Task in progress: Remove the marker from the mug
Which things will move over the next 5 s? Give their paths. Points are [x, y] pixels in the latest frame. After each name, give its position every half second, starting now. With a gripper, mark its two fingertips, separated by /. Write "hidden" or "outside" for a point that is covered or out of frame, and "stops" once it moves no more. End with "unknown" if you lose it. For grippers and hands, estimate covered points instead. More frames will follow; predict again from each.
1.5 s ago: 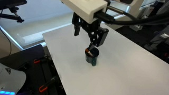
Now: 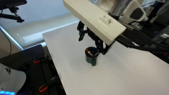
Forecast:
gripper: [94, 54]/[81, 41] [95, 56]/[82, 43] [97, 51]/[85, 41] [96, 48]/[84, 39] [98, 50]/[85, 40] [98, 45]/[86, 38] [95, 46]/[84, 39] [95, 48]/[83, 41] [93, 49]/[82, 42] [92, 50]/[82, 43] [91, 51]/[81, 44]

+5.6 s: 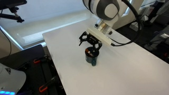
gripper: [90, 53]/[80, 46] [88, 53]/[81, 48] [86, 52]/[82, 50] [93, 55]/[83, 48] [95, 54]/[84, 48] [94, 54]/[83, 47] [93, 54]/[83, 47] [92, 54]/[82, 48] stops

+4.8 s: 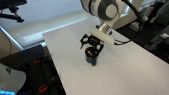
gripper: [92, 55]/[82, 49] [94, 54]/[83, 49] [93, 53]/[82, 48] [90, 54]/[83, 50] [87, 53]/[85, 52] [89, 53]/[85, 51] [94, 53]/[84, 48] [94, 52]/[83, 47] [93, 52]/[83, 47] [91, 52]/[84, 48] [89, 52]/[85, 50]

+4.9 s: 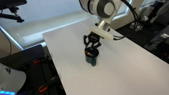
gripper: [89, 52]/[85, 50] [91, 52]/[84, 49] [94, 54]/[83, 49] [92, 55]/[84, 51] [90, 54]/[86, 52] [89, 54]/[86, 52] [87, 53]/[87, 53] [90, 55]/[85, 52] [93, 55]/[83, 49] [93, 55]/[82, 50] [91, 57]/[82, 52]

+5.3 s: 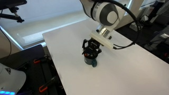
gripper: [88, 58]/[83, 54] [92, 58]/[82, 51] [93, 58]/[83, 51] [92, 59]/[85, 53] [91, 59]/[85, 54] [89, 57]/[86, 55] [89, 57]/[87, 56] [89, 57]/[87, 56] [90, 57]/[88, 55] [93, 55]/[91, 53] [92, 56]/[85, 52]

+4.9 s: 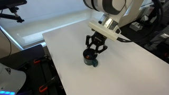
gripper: [92, 56]/[87, 53] [94, 57]/[83, 50] [93, 57]/[82, 50] [93, 58]/[82, 51] [91, 59]/[81, 52] [88, 60]/[82, 56] [89, 60]/[82, 55] [87, 59]/[84, 58] [86, 59]/[85, 58] stops

